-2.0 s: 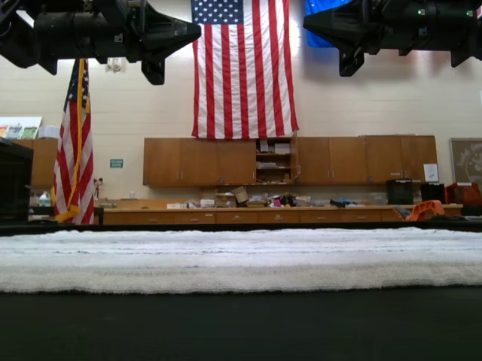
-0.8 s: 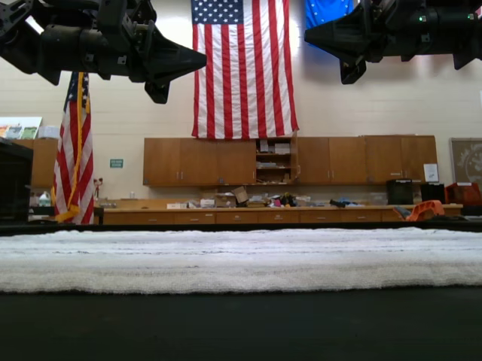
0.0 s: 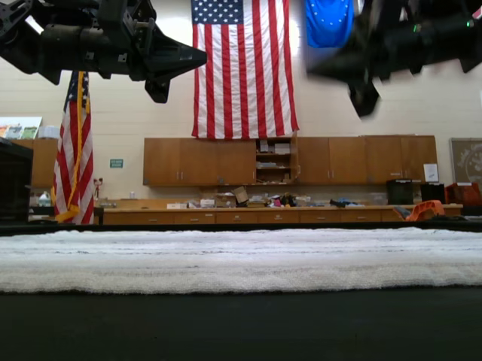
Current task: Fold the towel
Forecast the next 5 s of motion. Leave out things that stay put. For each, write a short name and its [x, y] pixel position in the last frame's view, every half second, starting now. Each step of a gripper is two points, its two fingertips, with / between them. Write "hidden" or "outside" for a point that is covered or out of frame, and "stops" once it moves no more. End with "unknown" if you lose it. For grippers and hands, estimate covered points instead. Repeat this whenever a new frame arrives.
right gripper: [307, 69]/[308, 73] [361, 176]/[380, 184] [394, 196]/[415, 201] [426, 217]/[451, 218] [444, 231]/[470, 231] [435, 229]/[460, 230] [435, 232]/[461, 232] [441, 233]/[462, 232] [447, 233]/[466, 232] [454, 232]/[458, 232] [466, 220]/[470, 220]

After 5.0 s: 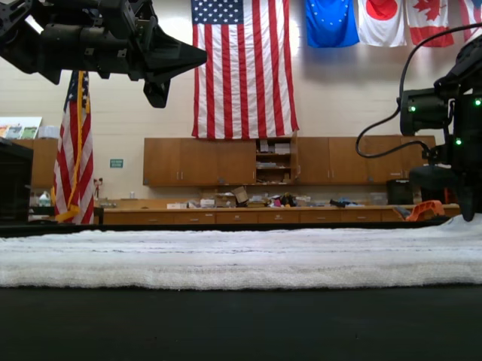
white striped towel: [247, 258] [255, 256] [261, 253] [271, 248] [272, 248] [273, 247] [274, 246] [262, 252] [258, 253] stops
left gripper: [206, 55]/[206, 59] [206, 55]/[206, 59] [204, 47]/[204, 50] [200, 38]/[200, 42] [199, 35]/[199, 38] [195, 27]/[195, 31] [194, 26]/[194, 29] [194, 26]/[194, 29] [194, 26]/[194, 29] [194, 26]/[194, 29] [183, 66]/[183, 70]
right gripper: [466, 220]/[470, 220] [438, 203]/[442, 203] [389, 184]/[392, 186] [347, 157]/[350, 159] [294, 163]/[297, 165] [246, 173]/[249, 174] [225, 173]/[228, 175] [216, 182]/[218, 184] [205, 174]/[207, 177] [189, 164]/[205, 178] [216, 157]/[237, 173]

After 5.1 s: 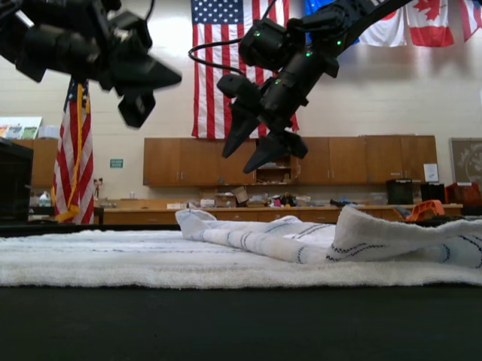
left gripper: [181, 77]/[181, 80] [200, 128]/[201, 129] [240, 162]/[244, 163] [279, 196]/[286, 197] [280, 216]/[288, 216] [272, 231]/[281, 230] [272, 238]/[281, 235] [283, 231]/[292, 225] [287, 230]/[294, 224] [287, 234]/[294, 230] [288, 240]/[294, 236]
right gripper: [224, 156]/[245, 171] [238, 109]/[255, 127] [251, 103]/[267, 122] [264, 97]/[279, 117] [269, 76]/[283, 94] [271, 52]/[286, 68] [276, 33]/[290, 48] [285, 22]/[297, 37] [291, 18]/[299, 29] [293, 17]/[299, 25] [293, 16]/[299, 23]

